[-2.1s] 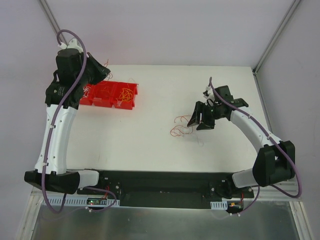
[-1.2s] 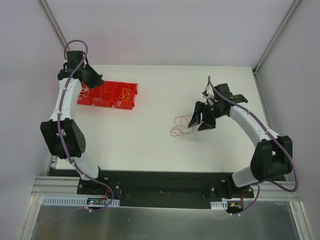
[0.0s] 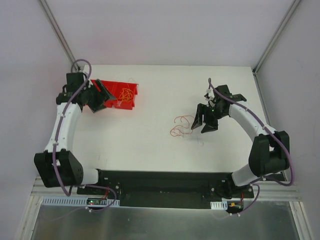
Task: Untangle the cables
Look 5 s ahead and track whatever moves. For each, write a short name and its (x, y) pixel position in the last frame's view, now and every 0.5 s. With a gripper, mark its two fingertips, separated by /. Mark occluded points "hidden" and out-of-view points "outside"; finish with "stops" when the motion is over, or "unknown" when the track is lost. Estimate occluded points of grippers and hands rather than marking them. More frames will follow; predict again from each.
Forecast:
orange cable: (182, 127) (182, 127) (181, 128) (181, 131) (177, 130) (165, 125) (162, 129) (163, 130) (163, 130) (159, 127) (138, 109)
white cable: (191, 135) (191, 135) (192, 136) (194, 139) (191, 138) (183, 134) (182, 134) (183, 140) stops
robot's left gripper: (107, 106)/(116, 98) (140, 147)/(150, 141) (162, 134)/(171, 128) (174, 135)/(181, 128) (179, 134)/(179, 134) (158, 118)/(159, 118) (156, 121)/(157, 120) (154, 136)/(167, 131) (149, 135)/(163, 135) (154, 131)/(155, 131) (126, 95)/(127, 95)
robot's right gripper: (192, 128)/(201, 131) (189, 132)/(198, 135) (183, 132)/(186, 132) (186, 138)/(186, 138) (187, 136)/(187, 136) (196, 135)/(196, 135) (202, 132)/(202, 132) stops

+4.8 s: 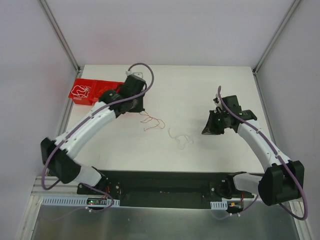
orange cable: (152, 121) (110, 87) (104, 85) (105, 89) (105, 92) (104, 94) (103, 94) (103, 94) (103, 94) (103, 94) hidden
white cable: (182, 139) (182, 139) (182, 139) (183, 139) (184, 139) (184, 140) (183, 142) (181, 145) (176, 145) (169, 143) (131, 105)
robot's left gripper: (139, 108)/(140, 108) (102, 75)/(103, 75) (91, 63)/(92, 63) (96, 75)/(97, 74) (99, 92)/(100, 92) (94, 97)/(103, 89) (103, 110)/(118, 101) (154, 133)/(171, 135) (181, 139)/(195, 148) (173, 142)/(174, 142) (118, 89)/(119, 88)
robot's right gripper: (203, 133)/(203, 133) (203, 133)/(203, 133) (204, 133)/(204, 133) (205, 132)/(205, 132) (207, 132)/(207, 132) (204, 132)/(204, 132) (179, 138)/(179, 138) (195, 136)/(207, 138) (208, 133)/(220, 136) (207, 134)/(220, 137) (202, 135)/(214, 138)

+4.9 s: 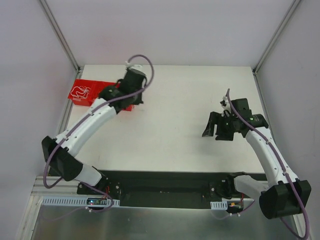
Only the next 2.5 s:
white cable: (138, 108) (99, 95) (81, 92) stops
robot's left gripper: (136, 98)/(137, 98) (75, 76)/(75, 76) (78, 89)/(82, 86) (70, 84)/(85, 74) (100, 96)/(118, 88) (116, 109)/(134, 107)
robot's right gripper: (203, 135)/(215, 138) (199, 134)/(211, 137) (201, 132)/(214, 134) (201, 129)/(214, 132) (203, 124)/(217, 125) (209, 125)/(224, 127)

